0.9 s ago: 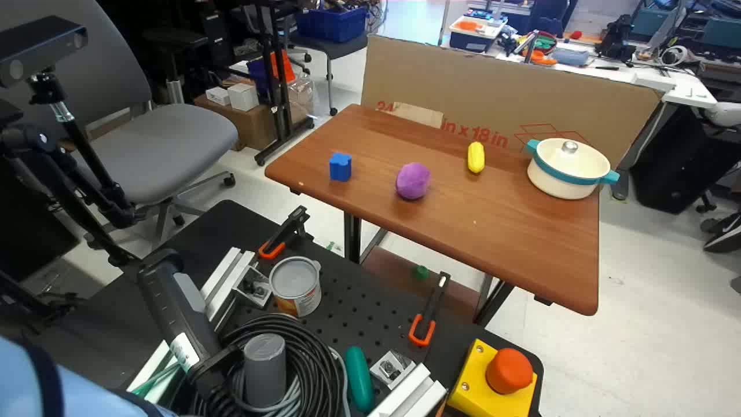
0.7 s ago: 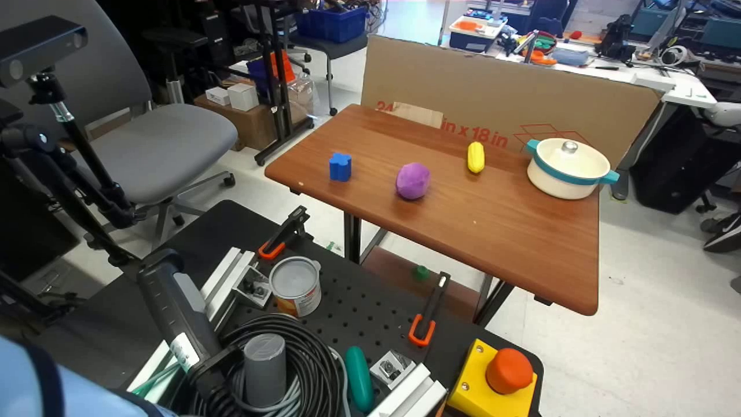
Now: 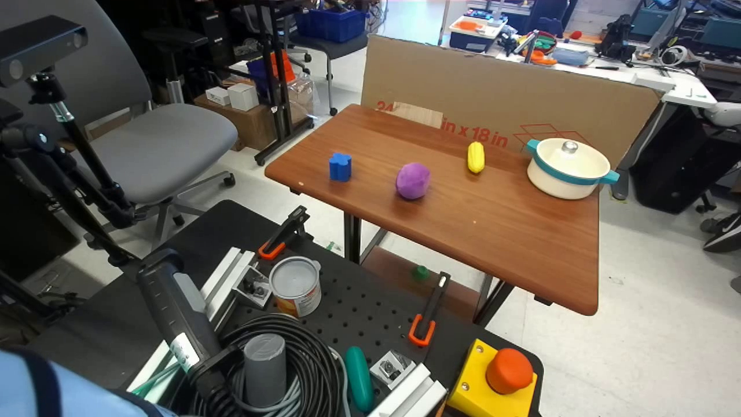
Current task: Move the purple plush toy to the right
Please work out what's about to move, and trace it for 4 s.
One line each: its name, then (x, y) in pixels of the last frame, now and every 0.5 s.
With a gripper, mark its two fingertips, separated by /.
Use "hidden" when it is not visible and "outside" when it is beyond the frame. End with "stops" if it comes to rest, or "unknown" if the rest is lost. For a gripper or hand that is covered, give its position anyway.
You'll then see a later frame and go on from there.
purple plush toy: (413, 181) (413, 181) (413, 181) (413, 181) (413, 181) (417, 174) (454, 157) (539, 170) (559, 202)
gripper: (363, 6)/outside (430, 95)/(374, 67) (443, 141)/(398, 115) (449, 164)/(408, 143) (436, 184)/(397, 164) (425, 187)/(405, 178) (458, 162)/(447, 158) (563, 176)/(548, 169) (569, 215)/(555, 207)

